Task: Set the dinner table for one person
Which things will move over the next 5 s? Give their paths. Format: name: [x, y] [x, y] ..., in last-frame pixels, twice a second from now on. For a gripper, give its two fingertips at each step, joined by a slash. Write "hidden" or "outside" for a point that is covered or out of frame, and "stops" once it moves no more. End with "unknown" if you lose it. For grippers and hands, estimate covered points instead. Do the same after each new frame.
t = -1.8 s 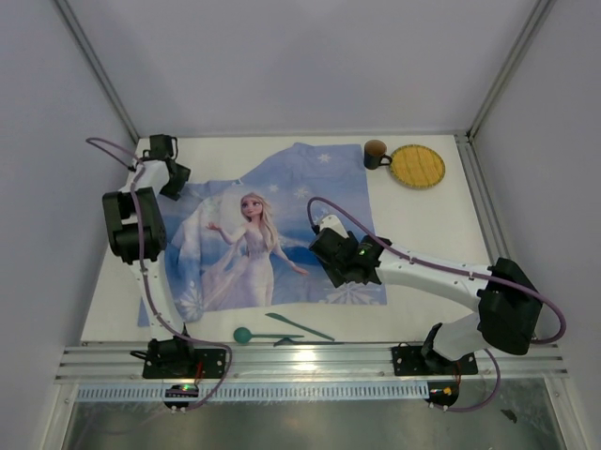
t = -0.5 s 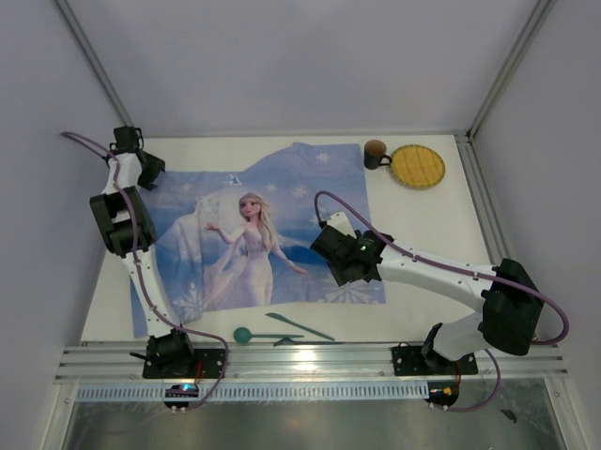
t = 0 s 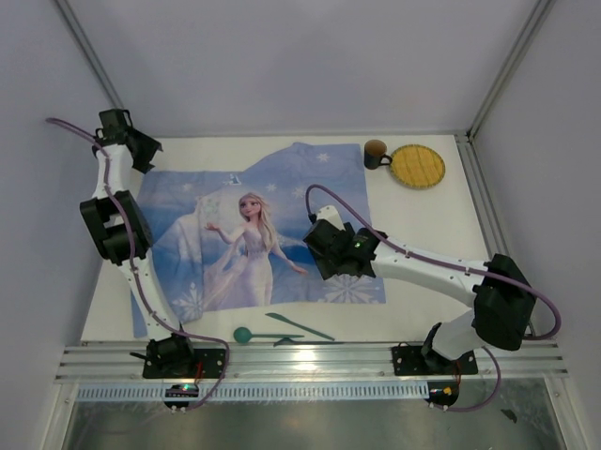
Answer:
robot's left gripper: [154, 165]/[161, 151] [158, 176]/[166, 163] [159, 177]/[167, 163] [160, 177]/[168, 163] [163, 180]/[170, 166] [166, 186]/[174, 172] [168, 190]/[175, 177] [165, 184]/[173, 171] [165, 177]/[171, 164] [163, 171]/[170, 158] [160, 169]/[167, 155]
robot's right gripper: [329, 266]/[350, 256] [310, 266]/[330, 257] [311, 273]/[331, 264] [313, 279]/[334, 271] [332, 290]/[356, 283] [334, 287]/[357, 281] [327, 278]/[350, 271] [328, 278]/[351, 270] [333, 279]/[357, 270] [328, 266]/[352, 257] [330, 265]/[355, 256]

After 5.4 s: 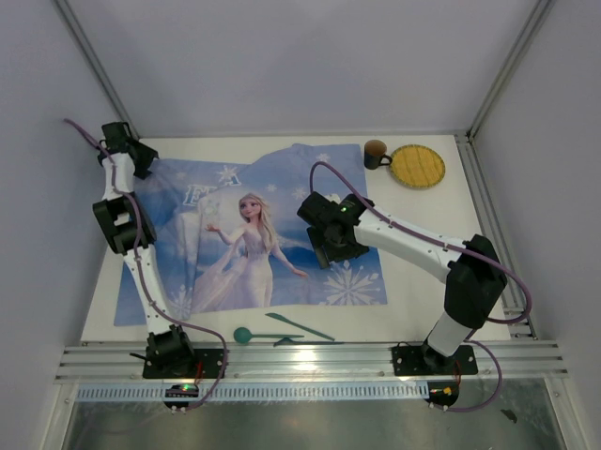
robot's left gripper: [150, 172]/[156, 159] [148, 174]/[155, 161] [142, 168]/[150, 155] [142, 170]/[150, 156] [137, 162]/[145, 148] [136, 160]/[144, 146] [136, 161]/[144, 147] [139, 163]/[148, 149] [151, 163]/[160, 149] [169, 167]/[178, 154] [172, 188]/[182, 177]
robot's right gripper: [330, 265]/[355, 256] [329, 271]/[354, 262] [310, 268]/[334, 261] [304, 284]/[326, 277] [310, 294]/[333, 288] [320, 305]/[343, 300] [333, 314]/[357, 311] [319, 275]/[343, 272] [307, 239]/[331, 234] [303, 212]/[326, 207] [297, 202]/[321, 197]

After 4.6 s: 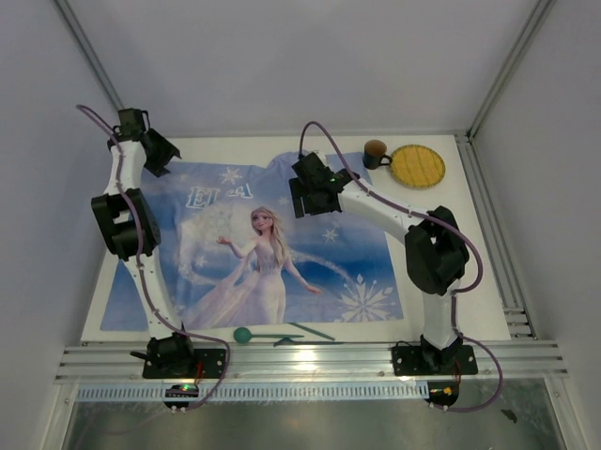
robot's left gripper: [170, 171]/[180, 158] [171, 191]/[181, 179] [162, 192]/[173, 180] [149, 198]/[158, 186] [148, 185]/[158, 173] [168, 178]/[179, 167] [172, 169]/[183, 158] [220, 158]/[234, 149] [210, 160]/[226, 152] [203, 149]/[220, 140] [197, 149]/[214, 141]
robot's right gripper: [302, 212]/[325, 207] [298, 203]/[322, 198] [304, 198]/[328, 193] [305, 200]/[329, 195] [329, 182]/[354, 179] [329, 169]/[353, 169] [329, 177]/[352, 178] [324, 175]/[346, 176] [327, 174]/[348, 175] [332, 176]/[353, 176] [343, 181]/[365, 181]

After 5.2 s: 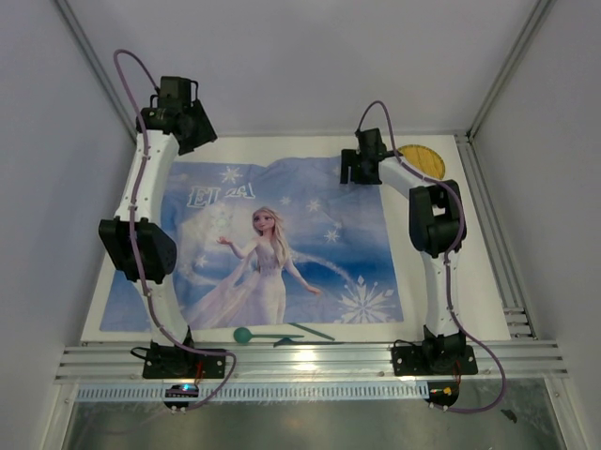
robot's left gripper: [194, 148]/[212, 140] [186, 147]/[203, 139] [156, 167]/[172, 157] [159, 172]/[174, 161] [182, 191]/[194, 181] [182, 184]/[194, 174] [182, 185]/[194, 175] [178, 181]/[189, 171] [173, 179]/[183, 168] [168, 174]/[178, 162] [150, 177]/[159, 163]
robot's right gripper: [344, 182]/[365, 182] [346, 187]/[368, 187] [349, 195]/[372, 195] [354, 203]/[376, 203] [354, 188]/[378, 189] [357, 164]/[382, 165] [364, 153]/[391, 154] [378, 154]/[406, 156] [385, 163]/[414, 165] [392, 161]/[422, 165] [397, 165]/[427, 169]

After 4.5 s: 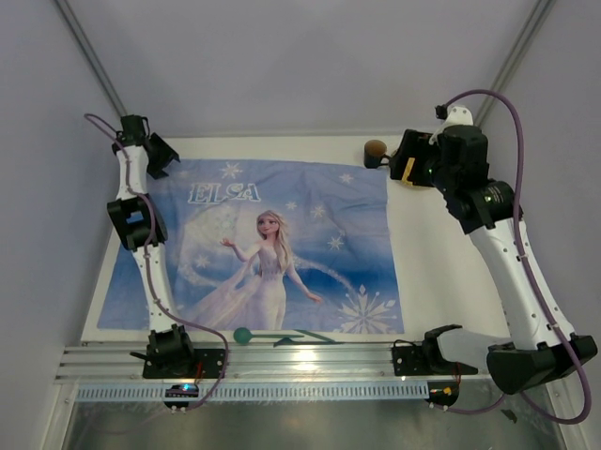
robot's left gripper: [168, 174]/[178, 162] [150, 177]/[159, 163] [154, 175]/[163, 161] [147, 172]/[160, 158] [157, 254]/[170, 240] [157, 269]/[168, 253] [161, 274]/[170, 258] [159, 270]/[167, 255] [157, 270]/[165, 256] [155, 267]/[164, 254] [147, 272]/[156, 260]
robot's right gripper: [392, 161]/[422, 165] [397, 165]/[427, 169] [396, 185]/[425, 190] [392, 199]/[420, 203] [382, 205]/[408, 208] [376, 192]/[401, 197] [388, 196]/[414, 203] [404, 208]/[432, 215] [424, 225]/[453, 233] [429, 223]/[459, 231] [433, 223]/[464, 231]

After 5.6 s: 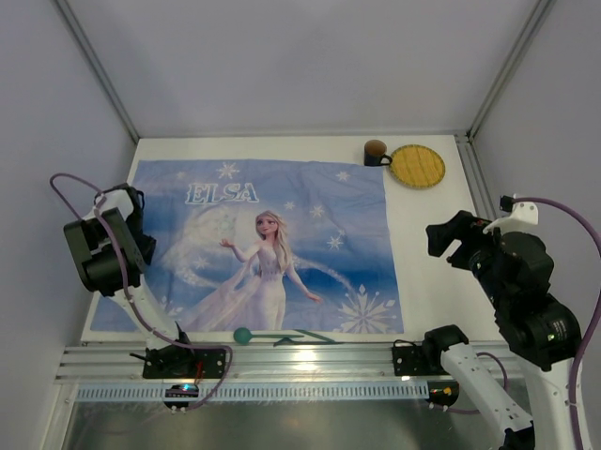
robot's left gripper: [138, 276]/[147, 264] [121, 213]/[130, 193] [162, 204]/[174, 187] [172, 216]/[184, 200] [166, 219]/[180, 202] [169, 220]/[183, 204] [167, 219]/[182, 202] [158, 204]/[174, 187] [155, 203]/[171, 185] [157, 214]/[176, 194] [161, 216]/[180, 197]
robot's right gripper: [429, 225]/[460, 233] [417, 215]/[446, 222] [377, 196]/[403, 201] [347, 194]/[369, 199] [337, 189]/[357, 193] [331, 190]/[350, 196] [336, 198]/[356, 204] [345, 194]/[365, 201] [349, 193]/[369, 201] [384, 161]/[413, 171] [419, 186]/[441, 206]

